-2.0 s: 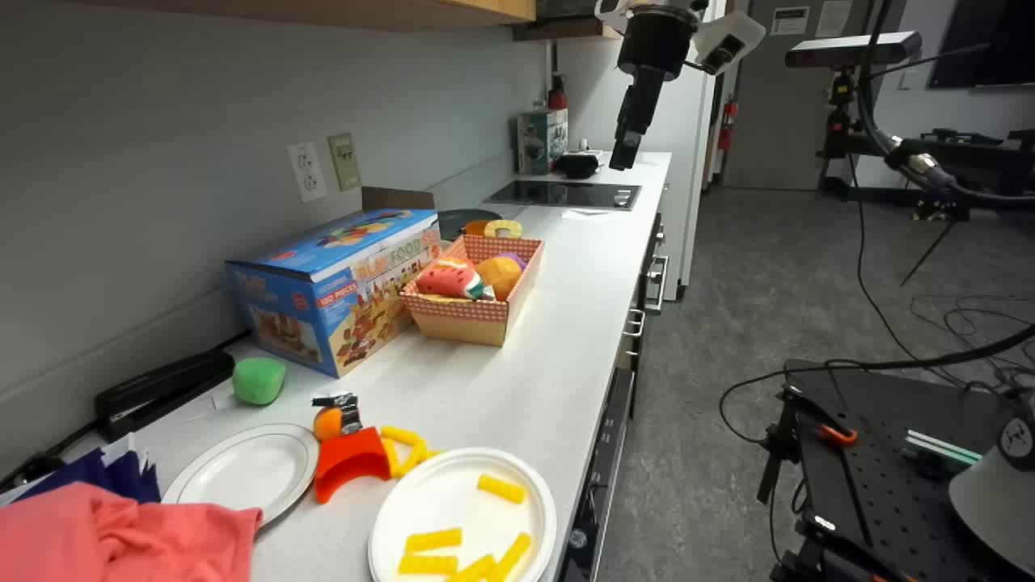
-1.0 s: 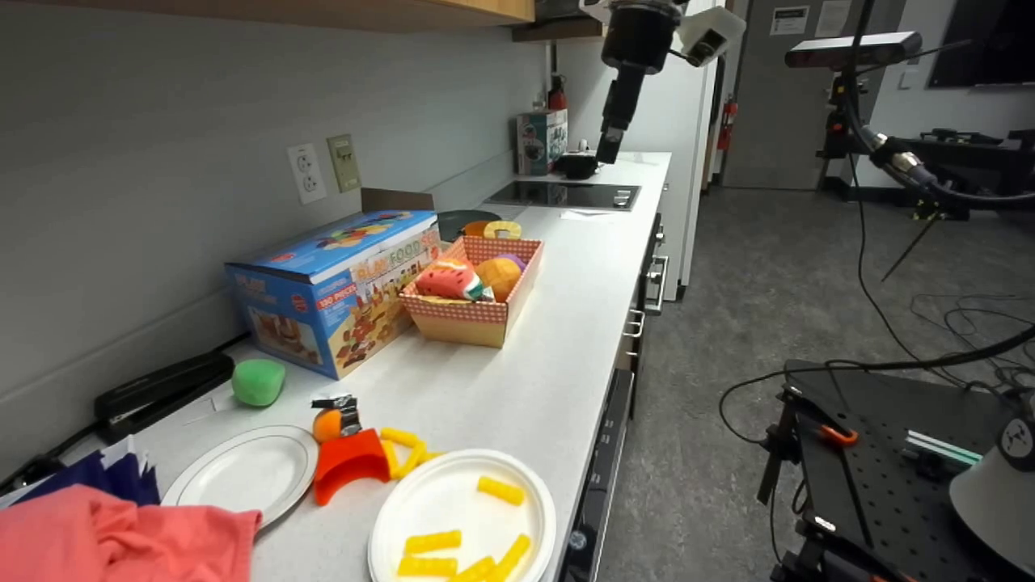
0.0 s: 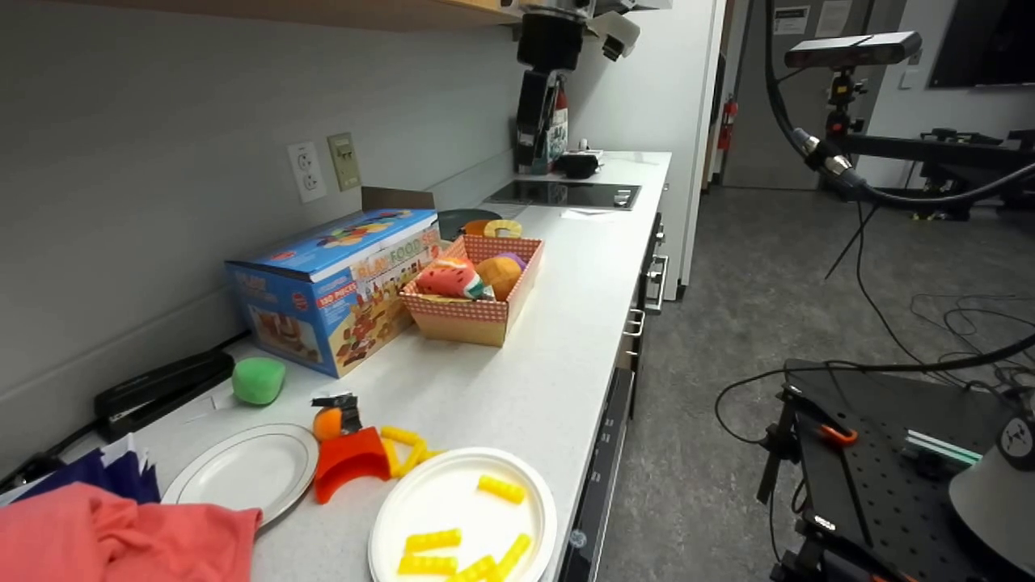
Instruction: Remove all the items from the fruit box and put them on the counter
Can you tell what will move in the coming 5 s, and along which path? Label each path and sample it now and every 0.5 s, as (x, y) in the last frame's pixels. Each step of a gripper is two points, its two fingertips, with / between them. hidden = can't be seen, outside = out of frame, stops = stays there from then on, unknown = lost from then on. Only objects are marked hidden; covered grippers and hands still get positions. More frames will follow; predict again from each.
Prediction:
plush pineapple: (495, 280) (495, 280) (495, 281) (495, 282) (491, 270) (480, 238) (469, 205) (457, 289) (482, 355) (496, 385) (492, 400)
gripper: (534, 156)/(524, 164) (516, 203)/(504, 219) (517, 249)/(505, 270) (504, 259)/(490, 282) (499, 272)/(492, 286) (495, 235)/(492, 240) (474, 196)/(473, 201) (449, 271)/(452, 277) (489, 350)/(493, 357) (501, 378)/(506, 387) (483, 339)/(501, 370)

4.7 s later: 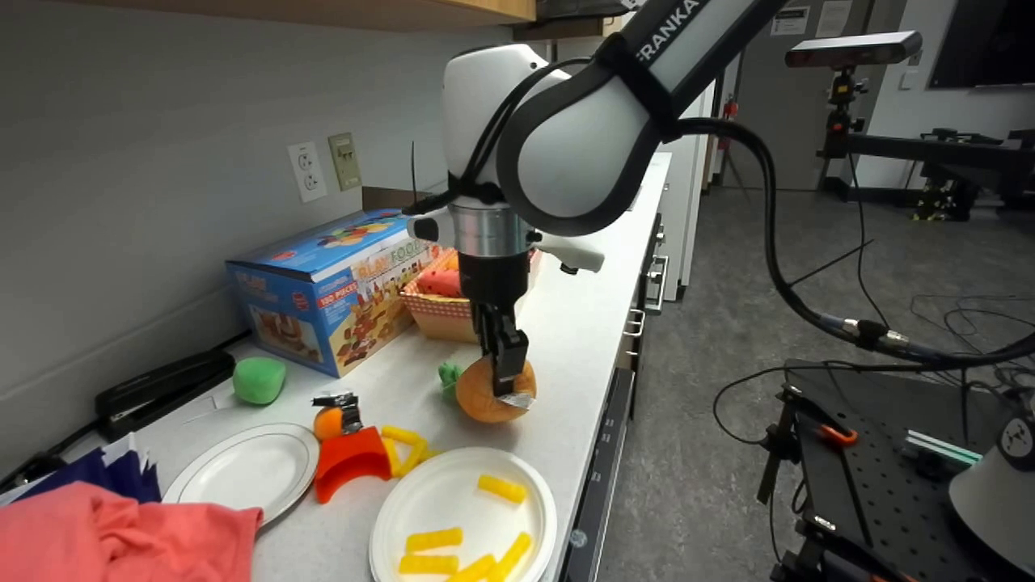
plush pineapple: (492, 390) (493, 409) stops
plush watermelon slice: (453, 283) (453, 283) (453, 283) (453, 283) (454, 283) (460, 279) (459, 257) (449, 236) (439, 300) (439, 358) (427, 410)
gripper: (491, 369)/(501, 389) (472, 293)/(493, 330) (463, 225)/(464, 250) (467, 246)/(452, 268) (465, 264)/(442, 284) (462, 285)/(447, 297) (447, 260)/(444, 262) (433, 245)/(431, 248) (417, 317)/(416, 321) (423, 368)/(421, 377) (416, 343)/(410, 373)

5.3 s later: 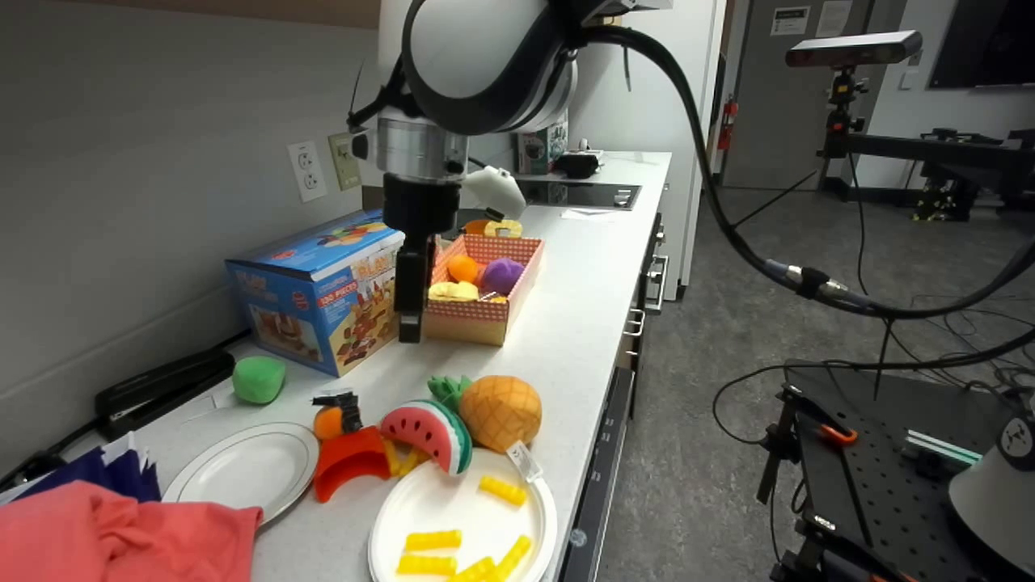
yellow plush banana: (453, 294) (453, 294) (453, 294) (453, 294) (453, 294) (455, 292) (452, 281) (440, 259) (438, 296) (437, 332) (417, 344)
plush orange: (464, 272) (464, 272) (464, 272) (464, 272) (464, 272) (464, 272) (462, 276) (458, 288) stops
gripper: (418, 306)/(410, 339) (451, 254)/(439, 278) (465, 245)/(445, 265) (475, 268)/(441, 285) (474, 284)/(436, 298) (478, 300)/(451, 309) (458, 290)/(451, 292) (431, 253)/(427, 255) (412, 292)/(409, 296) (431, 339)/(428, 349) (427, 301)/(424, 328)

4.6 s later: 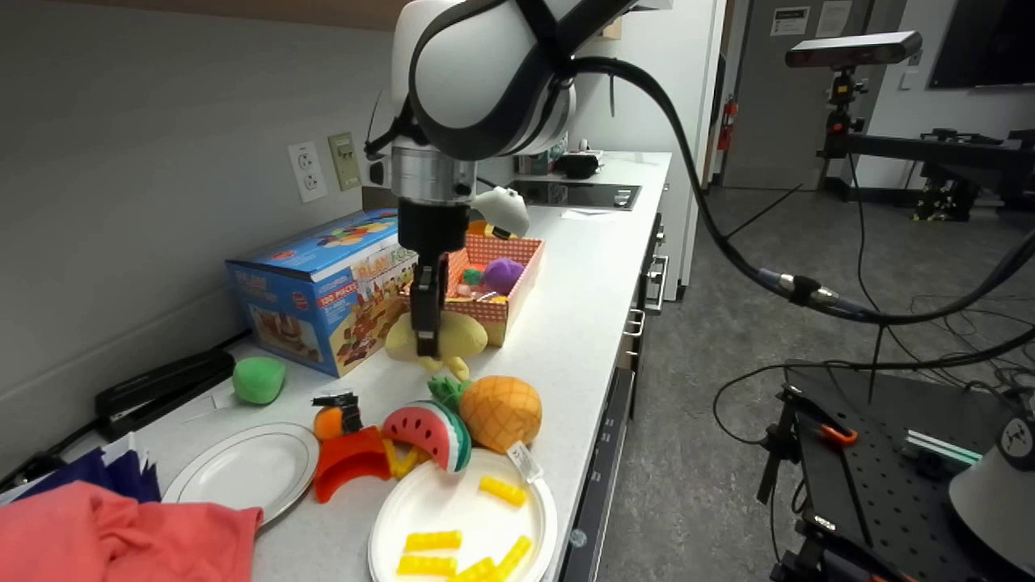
yellow plush banana: (437, 339) (412, 345) (391, 349) (391, 349) (391, 349) (391, 349) (390, 350) (387, 351) stops
plush orange: (459, 296) (459, 296) (459, 296) (459, 296) (459, 296) (459, 296) (458, 296) (453, 299) (448, 301) (444, 295) (440, 283)
gripper: (431, 336)/(427, 351) (429, 288)/(426, 316) (456, 251)/(448, 272) (460, 264)/(448, 285) (461, 262)/(445, 280) (468, 269)/(449, 286) (470, 290)/(449, 308) (456, 294)/(431, 313) (454, 299)/(427, 317) (455, 316)/(443, 324) (440, 285)/(434, 290)

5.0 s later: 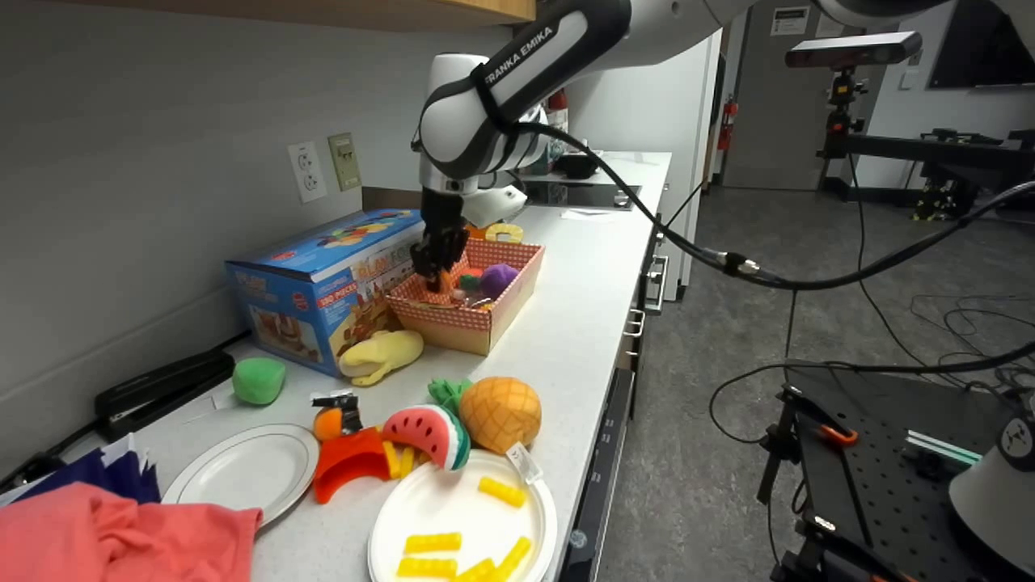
plush orange: (440, 283) (440, 300) (440, 329) (441, 377) (406, 389) (401, 386) stops
purple plush fruit: (495, 283) (495, 283) (495, 283) (495, 283) (495, 283) (495, 283) (495, 283) (495, 283) (495, 283) (494, 282) (468, 255)
gripper: (440, 285)/(434, 290) (434, 282)/(430, 287) (452, 341)/(451, 348) (441, 335)/(439, 355) (434, 285)/(429, 316) (473, 232)/(463, 254) (508, 237)/(496, 261) (515, 258)/(501, 283) (509, 264)/(492, 289) (512, 281)/(500, 299) (484, 253)/(478, 261)

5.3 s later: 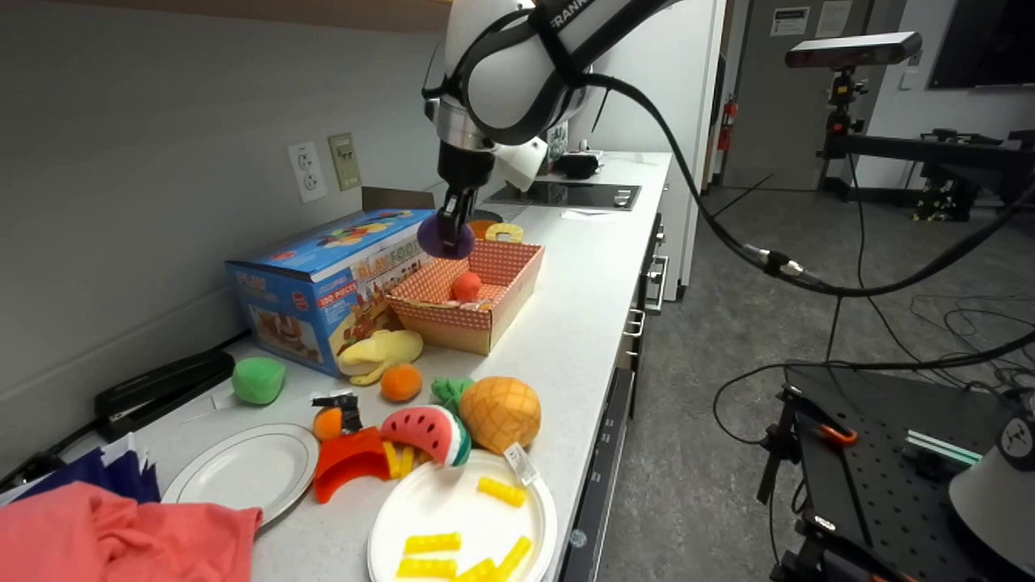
purple plush fruit: (445, 238) (427, 292) (410, 346) (396, 390) stops
small red plush fruit: (464, 286) (464, 286) (464, 286) (464, 286) (464, 286) (464, 286) (464, 286) (464, 286) (464, 289) (450, 279) (438, 270)
gripper: (455, 245)/(451, 252) (408, 296)/(407, 306) (418, 339)/(421, 372) (419, 284)/(417, 324) (448, 225)/(437, 253) (473, 240)/(454, 263) (481, 261)/(458, 283) (478, 273)/(457, 291) (472, 284)/(465, 290) (462, 279)/(459, 282) (432, 266)/(430, 269)

